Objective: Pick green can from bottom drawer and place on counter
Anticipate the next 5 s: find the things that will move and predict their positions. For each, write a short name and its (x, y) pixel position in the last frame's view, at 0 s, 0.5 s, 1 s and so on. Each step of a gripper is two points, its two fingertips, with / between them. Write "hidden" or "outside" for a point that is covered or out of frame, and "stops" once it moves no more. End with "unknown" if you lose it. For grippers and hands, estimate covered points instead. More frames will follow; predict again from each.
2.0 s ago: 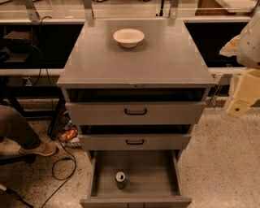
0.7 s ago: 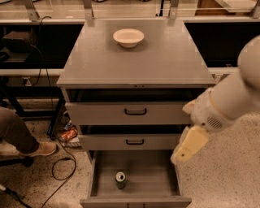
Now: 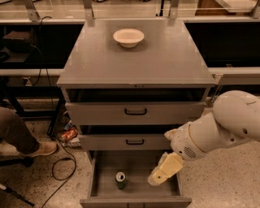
robot gripper: (151, 183)/(165, 135) (145, 184)/(158, 138) (138, 186)/(148, 145) (136, 185)/(146, 145) (132, 184)/(140, 148) (128, 184)/(135, 151) (129, 185)/(135, 151) (132, 186)/(138, 153) (132, 188)/(138, 156) (130, 190)/(135, 159) (127, 193)/(132, 162)

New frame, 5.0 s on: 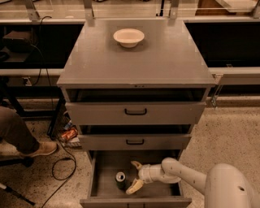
green can: (121, 180) (121, 180) (121, 180) (121, 180) (121, 179) (129, 175) (139, 168) (143, 167) (152, 164) (160, 162) (163, 160)
robot gripper: (127, 193)/(132, 162) (122, 193)/(128, 163) (118, 193)/(124, 164) (116, 188)/(120, 167) (114, 182)/(116, 171) (122, 179)/(123, 168) (132, 171)/(133, 160) (136, 170)/(137, 159) (144, 167)/(145, 154) (151, 164)/(154, 151) (154, 161)/(157, 149)

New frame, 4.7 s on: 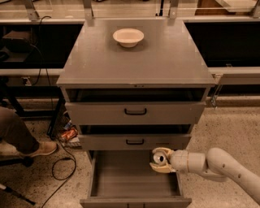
green can: (158, 162) (165, 159) (176, 152) (184, 145) (188, 139) (203, 122) (213, 110) (221, 99) (227, 83) (219, 69) (209, 61)
robot gripper: (150, 164)/(153, 151) (156, 160)/(159, 147) (166, 152)/(170, 139) (173, 145)/(179, 132) (176, 139)/(183, 126) (191, 121)/(198, 108) (200, 109)/(208, 95) (206, 97)/(215, 83) (213, 83)/(221, 67) (206, 69)/(212, 54) (197, 60)/(203, 47)

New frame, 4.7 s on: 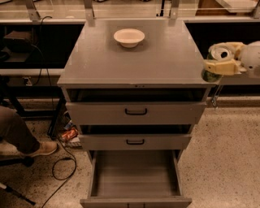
green can: (216, 64) (205, 60) (195, 56) (185, 53) (182, 53) (173, 55) (167, 55) stops
robot gripper: (204, 64)/(210, 50) (194, 59)/(200, 45) (184, 53)/(190, 40) (176, 49)/(182, 37) (172, 48)/(179, 37) (163, 48)/(171, 40) (157, 48)/(164, 41) (156, 48)/(163, 39) (155, 48)/(162, 39) (152, 53)/(164, 38) (159, 56)/(174, 39)

